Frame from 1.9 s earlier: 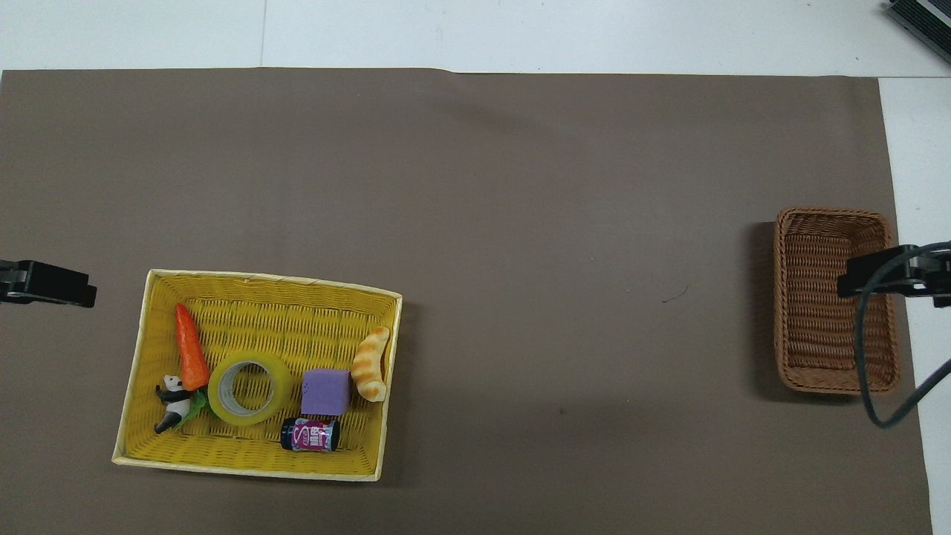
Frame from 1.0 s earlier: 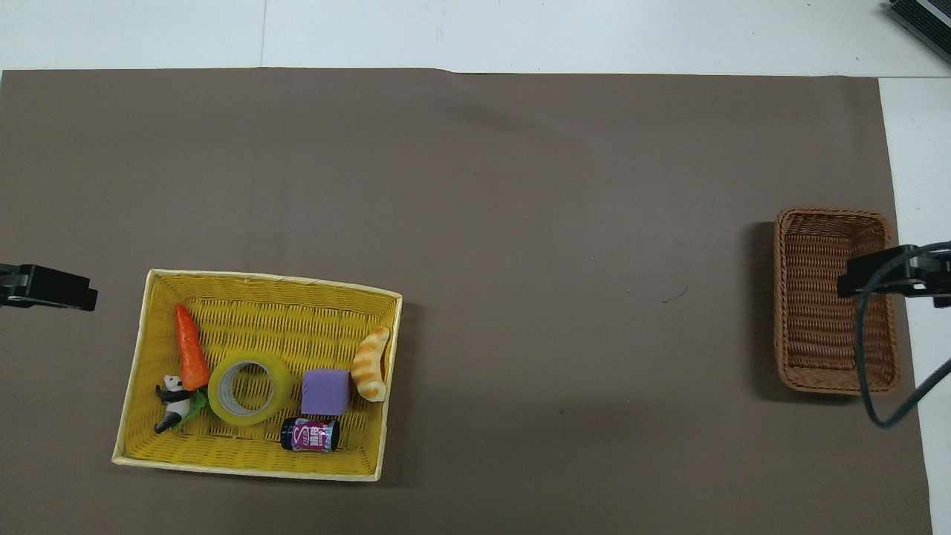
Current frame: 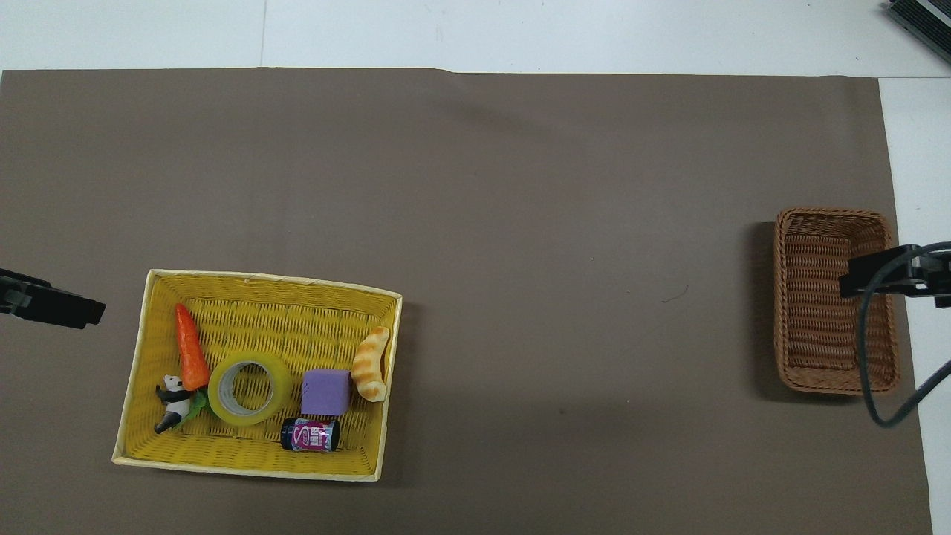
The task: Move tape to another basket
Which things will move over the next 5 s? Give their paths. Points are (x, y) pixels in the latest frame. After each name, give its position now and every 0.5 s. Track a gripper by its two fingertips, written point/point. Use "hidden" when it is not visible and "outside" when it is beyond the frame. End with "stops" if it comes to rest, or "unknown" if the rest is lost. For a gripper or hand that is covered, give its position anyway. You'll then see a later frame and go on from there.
yellow tape roll: (248, 386) (248, 386) (248, 386) (248, 386) (248, 386) (249, 387) (249, 385) (213, 355) (235, 318) (369, 310) (485, 319)
robot's left gripper: (91, 311)/(11, 286) (106, 326)/(39, 288) (139, 357)/(91, 313) (178, 360)/(134, 321) (214, 373)/(175, 340) (237, 380)/(208, 359) (237, 375)/(227, 368) (192, 342)/(181, 335) (211, 314)/(198, 313) (347, 315)/(333, 317) (470, 326)/(456, 333)
robot's right gripper: (938, 297)/(852, 287) (938, 297)/(853, 287) (938, 298)/(852, 288) (941, 302)/(856, 292) (940, 303)/(855, 292) (939, 307)/(855, 296) (938, 309)/(854, 298) (938, 308)/(853, 297) (944, 308)/(859, 297) (941, 304)/(857, 293) (861, 303)/(787, 299)

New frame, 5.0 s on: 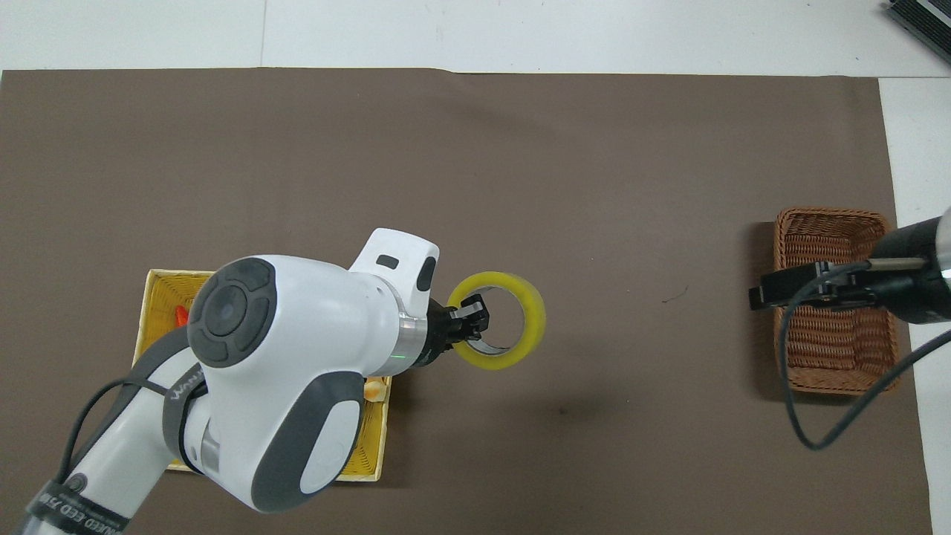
yellow tape roll: (495, 320) (520, 321) (523, 322) (539, 322) (548, 319) (557, 312) (614, 295) (773, 274) (847, 259) (844, 261) (835, 273)
robot's left gripper: (477, 329)/(462, 337) (502, 333)/(489, 342) (505, 335)/(492, 344) (521, 333)/(508, 343) (534, 331)/(521, 341) (540, 327)/(527, 337) (586, 301)/(547, 338) (555, 262)/(517, 321) (454, 267)/(405, 312) (335, 261)/(274, 288) (171, 249)/(95, 251)
robot's right gripper: (847, 302)/(774, 298) (761, 297)/(710, 307) (695, 291)/(652, 295) (620, 297)/(576, 300) (614, 302)/(574, 302) (602, 305)/(575, 301) (639, 303)/(622, 299) (774, 285)/(772, 284) (857, 271)/(855, 270) (855, 267)/(853, 266) (847, 280)/(845, 280)

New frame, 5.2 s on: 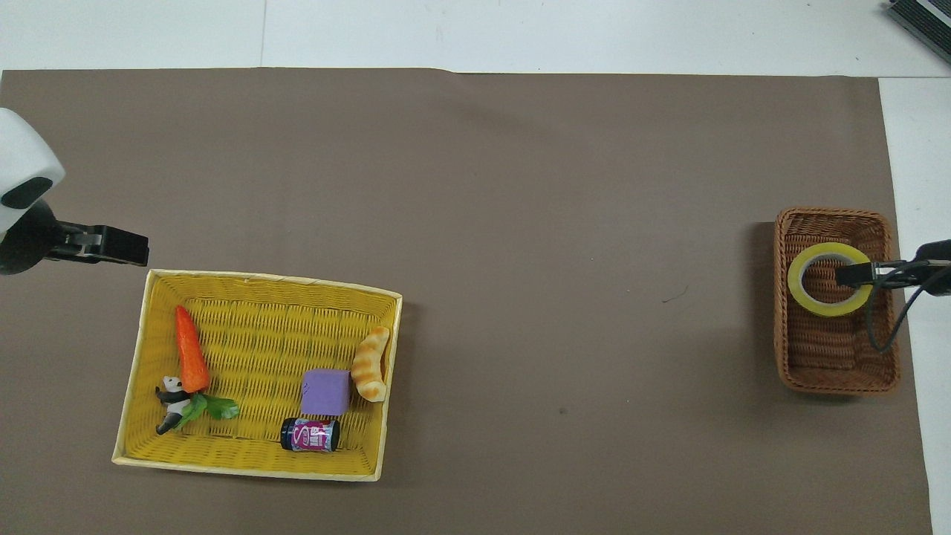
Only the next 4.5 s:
robot's left gripper: (135, 254)/(50, 249) (100, 263)/(9, 251) (91, 264)/(0, 253) stops
robot's right gripper: (844, 284)/(840, 284) (873, 276)/(840, 273) (902, 237)/(857, 239) (884, 226)/(822, 221) (846, 251)/(776, 238) (864, 267)/(785, 251) (922, 274)/(836, 260) (917, 269)/(831, 259) (924, 284)/(838, 275) (930, 284)/(842, 276)

